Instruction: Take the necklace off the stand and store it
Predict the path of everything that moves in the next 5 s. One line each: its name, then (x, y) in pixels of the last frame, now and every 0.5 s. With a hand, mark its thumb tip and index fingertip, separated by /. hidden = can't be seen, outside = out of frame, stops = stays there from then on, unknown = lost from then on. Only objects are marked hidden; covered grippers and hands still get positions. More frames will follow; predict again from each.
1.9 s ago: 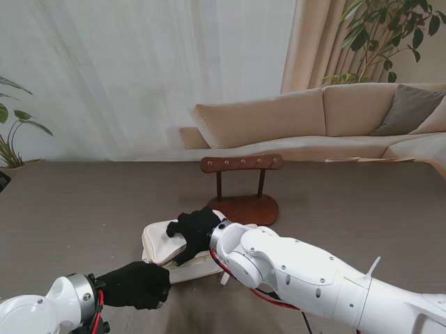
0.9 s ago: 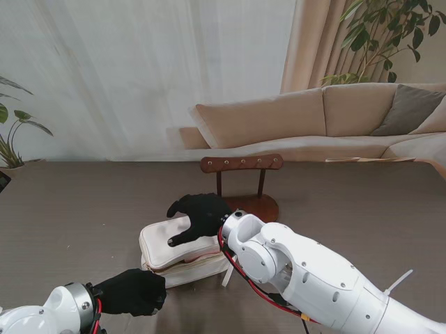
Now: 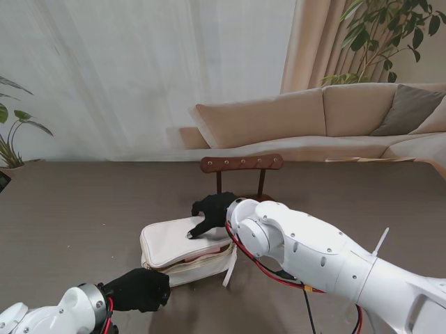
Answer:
white zippered bag: (188, 250) (191, 251) (192, 253) (183, 254) (178, 253) stops
left hand: (162, 303)/(166, 296) (160, 292)/(164, 285) (157, 279)/(160, 273) (149, 263)/(152, 257) (148, 247)/(151, 240) (139, 249)/(142, 242) (131, 249)/(134, 242) (125, 245)/(127, 238) (122, 252)/(125, 245) (121, 268)/(125, 261) (124, 285)/(129, 277)
right hand: (189, 236)/(194, 214) (196, 236)/(204, 218) (194, 241)/(206, 224) (187, 256)/(199, 236) (184, 269)/(195, 248) (182, 252)/(190, 229) (176, 253)/(179, 228) (170, 263)/(167, 237) (169, 265)/(163, 239) (170, 262)/(165, 237) (170, 259)/(167, 236)

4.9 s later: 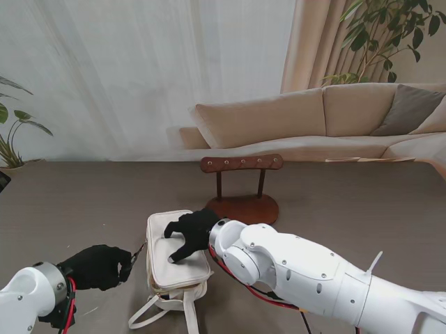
left hand: (121, 281)/(125, 273) (139, 300)/(144, 292) (155, 319)/(160, 310) (167, 318)/(172, 309) (180, 316)/(185, 308) (180, 317)/(185, 309) (172, 319)/(177, 311) (167, 321)/(172, 313) (162, 318)/(167, 309) (156, 305)/(160, 297) (153, 299)/(158, 291)
right hand: (171, 260)/(167, 236) (168, 259)/(166, 235) (167, 258)/(166, 235) (166, 258)/(166, 235) (164, 258)/(165, 235) (164, 255)/(165, 232) (166, 248)/(167, 226) (171, 232)/(172, 212) (171, 232)/(174, 211) (176, 234)/(180, 212) (181, 237)/(187, 216)

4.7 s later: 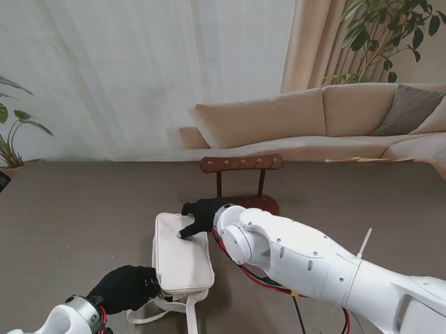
white zippered bag: (182, 257) (184, 262) (189, 270) (192, 274) (192, 274) (192, 277) (191, 277) (191, 276) (193, 276) (197, 271) (201, 262)
left hand: (153, 297)/(157, 289) (154, 300)/(158, 292) (152, 286)/(156, 277) (151, 276)/(155, 267) (149, 262)/(153, 253) (149, 250)/(153, 242) (150, 254)/(154, 246) (151, 257)/(154, 249) (150, 254)/(153, 247) (148, 246)/(151, 238) (143, 246)/(147, 239)
right hand: (180, 235)/(185, 214) (183, 238)/(188, 217) (193, 238)/(200, 218) (200, 241)/(208, 220) (208, 237)/(217, 219) (221, 244)/(229, 224) (207, 248)/(204, 221) (193, 251)/(186, 225) (189, 253)/(186, 230) (196, 246)/(198, 222) (207, 236)/(211, 213)

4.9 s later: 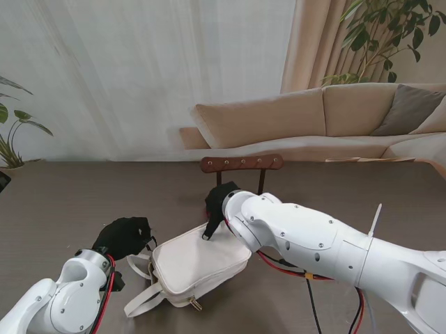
white zippered bag: (201, 264) (202, 253) (202, 253) (201, 252) (201, 251) (200, 250) (200, 251) stops
left hand: (144, 244)/(148, 237) (139, 255)/(142, 248) (141, 253)/(144, 247) (136, 255)/(139, 249) (131, 256)/(134, 251) (127, 259)/(132, 254) (129, 270)/(138, 261) (128, 279)/(139, 267) (111, 284)/(122, 274) (110, 285)/(123, 273) (108, 287)/(123, 274)
right hand: (205, 237)/(210, 215) (213, 232)/(215, 207) (186, 246)/(182, 219) (188, 252)/(178, 223) (189, 259)/(173, 228) (190, 264)/(170, 231) (189, 264)/(171, 231) (189, 265)/(172, 231) (187, 268)/(173, 234) stops

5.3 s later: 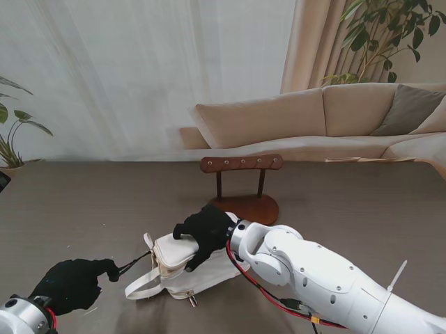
white zippered bag: (201, 256) (201, 258) (199, 259) (197, 259) (196, 259) (192, 260) (192, 260) (195, 260) (198, 259) stops
left hand: (98, 291)/(114, 278) (96, 297)/(111, 286) (95, 300)/(108, 291) (102, 310)/(115, 300) (103, 319)/(118, 306) (108, 319)/(118, 312) (114, 314)/(120, 312) (121, 320)/(128, 316) (129, 326)/(136, 321) (150, 331)/(157, 329) (169, 333)/(175, 333)
right hand: (188, 269)/(176, 237) (188, 271)/(176, 239) (174, 262)/(173, 243) (174, 263)/(171, 244) (175, 262)/(172, 239) (168, 262)/(164, 236) (167, 264)/(164, 238) (169, 261)/(172, 233) (172, 257)/(180, 227) (174, 252)/(186, 223) (176, 247)/(190, 220)

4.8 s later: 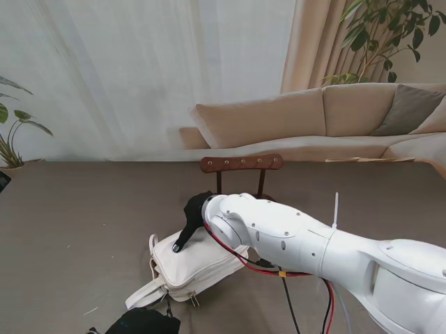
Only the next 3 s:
left hand: (167, 333)/(173, 333) (172, 333)/(180, 331) (156, 333)/(169, 308) (160, 317)/(167, 283) (160, 285)/(165, 252) (165, 261)/(166, 228) (172, 252)/(172, 219)
right hand: (176, 248)/(189, 220) (178, 246)/(192, 219) (181, 246)/(191, 219) (190, 238)/(194, 218) (195, 223)/(199, 201) (206, 224)/(210, 201) (226, 232)/(229, 207)

